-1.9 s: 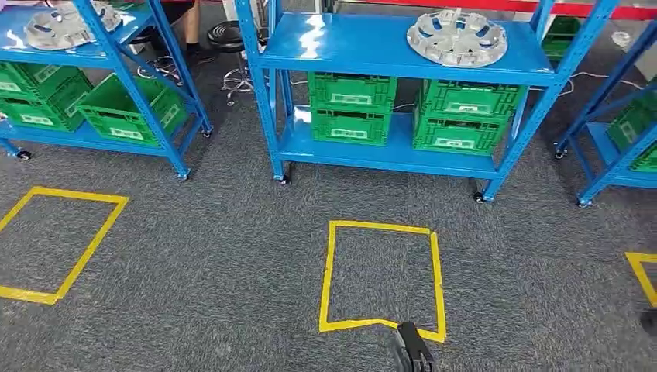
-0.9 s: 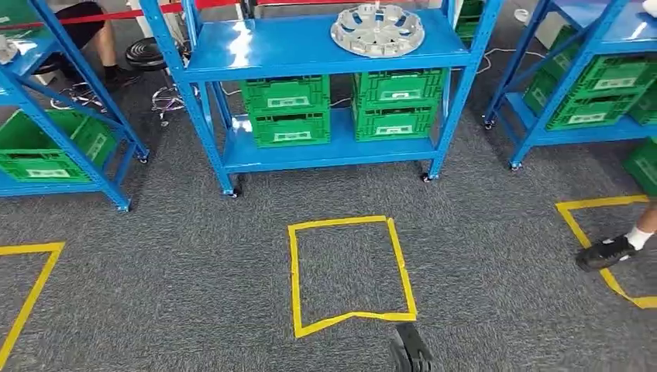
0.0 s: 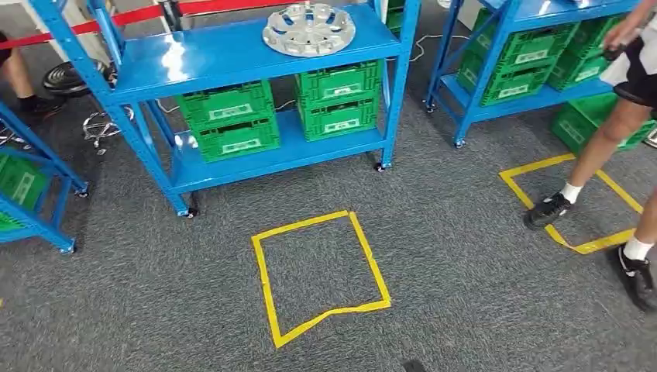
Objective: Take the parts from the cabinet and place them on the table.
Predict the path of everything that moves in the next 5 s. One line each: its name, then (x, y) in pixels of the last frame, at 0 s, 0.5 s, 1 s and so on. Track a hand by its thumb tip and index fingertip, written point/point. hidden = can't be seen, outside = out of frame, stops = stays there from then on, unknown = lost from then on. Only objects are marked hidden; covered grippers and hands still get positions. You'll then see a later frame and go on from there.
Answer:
silver wheel cover: (309, 30) (295, 32) (297, 32) (299, 32) (300, 32) (300, 32) (302, 30) (303, 27) (312, 25) (314, 26) (308, 27)
right robot hand: outside (382, 347)/(401, 336) (390, 333)/(413, 308) (394, 302)/(416, 268) (384, 204)/(386, 186) (356, 140)/(354, 113) (341, 118)/(325, 93) (337, 119)/(320, 95) (340, 117)/(324, 93) stops

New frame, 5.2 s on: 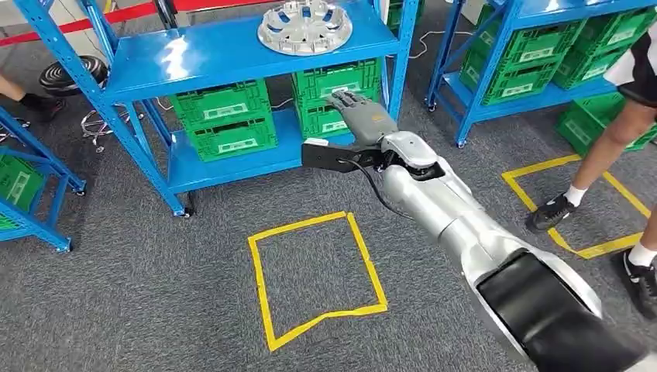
silver wheel cover: (305, 28) (314, 33) (315, 44) (320, 60) (330, 78) (345, 98) (346, 131) (350, 155) (343, 165) (341, 168) (347, 174)
right robot hand: (343, 121)/(327, 98) (343, 131)/(327, 107) (343, 140)/(328, 117) (340, 151)/(324, 127) (333, 163)/(317, 139) (324, 167)/(307, 141) (326, 174)/(310, 148) (333, 183)/(319, 158) (340, 192)/(327, 166) (344, 212)/(333, 186) (350, 226)/(341, 200)

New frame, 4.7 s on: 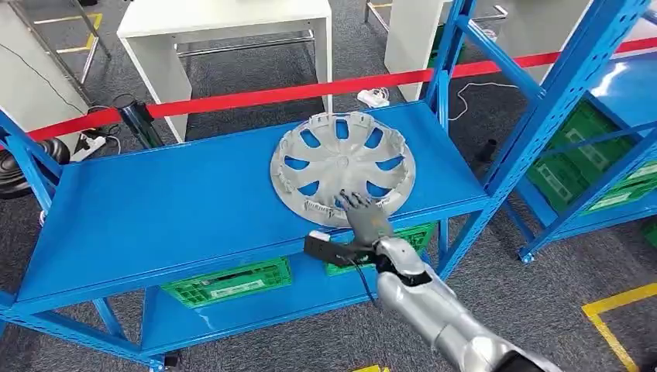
silver wheel cover: (343, 170) (348, 175) (351, 181) (348, 183) (338, 179) (219, 155) (212, 147) (234, 142) (241, 138) (237, 143) (246, 141)
right robot hand: (346, 223)/(337, 197) (351, 229)/(343, 205) (354, 232)/(347, 214) (348, 228)/(342, 211) (333, 217)/(325, 199) (280, 184)/(269, 163) (272, 177)/(259, 155) stops

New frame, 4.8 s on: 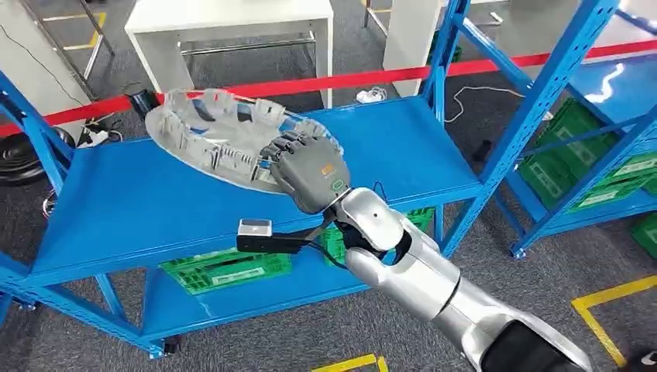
silver wheel cover: (244, 142) (248, 140) (234, 146) (240, 147) (240, 149) (237, 150) (246, 145) (232, 149) (218, 154) (224, 163) (223, 173)
right robot hand: (274, 176)/(262, 155) (273, 174)/(260, 153) (271, 173)/(258, 152) (272, 174)/(259, 153) (273, 174)/(259, 153) (271, 171)/(257, 150) (267, 170)/(253, 150) (261, 172)/(248, 151) (255, 174)/(242, 153) (251, 182)/(239, 161) (248, 190)/(236, 171)

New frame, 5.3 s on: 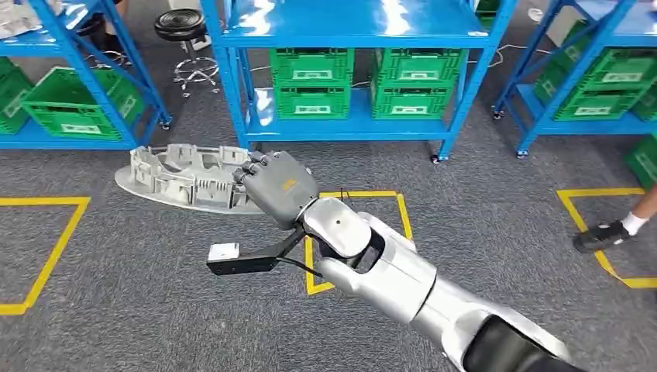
silver wheel cover: (210, 180) (214, 177) (203, 179) (208, 178) (204, 179) (200, 180) (204, 181) (223, 183) (236, 184) (241, 185) (243, 184)
right robot hand: (246, 195)/(234, 176) (243, 194)/(231, 176) (241, 195)/(229, 177) (238, 194)/(225, 177) (236, 195)/(223, 178) (233, 196)/(221, 178) (238, 198)/(226, 180) (254, 201)/(242, 184) (264, 203)/(253, 186) (268, 203)/(257, 186) (270, 203)/(259, 186)

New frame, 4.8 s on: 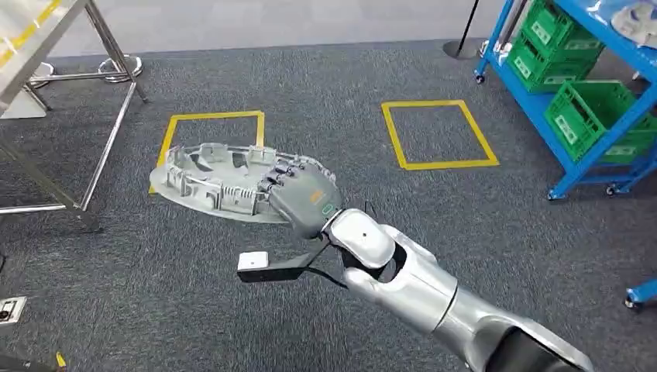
silver wheel cover: (243, 185) (243, 184) (242, 182) (229, 185) (216, 175) (209, 173) (202, 174) (189, 180) (192, 173) (187, 165) (180, 156)
right robot hand: (270, 203)/(259, 186) (271, 203)/(260, 185) (272, 202)/(261, 184) (269, 200)/(257, 182) (257, 191)/(245, 173) (248, 188)/(235, 170) (240, 187)/(227, 169) (236, 186)/(223, 167) (233, 183)/(218, 165) (232, 177)/(218, 158) (232, 170)/(218, 150)

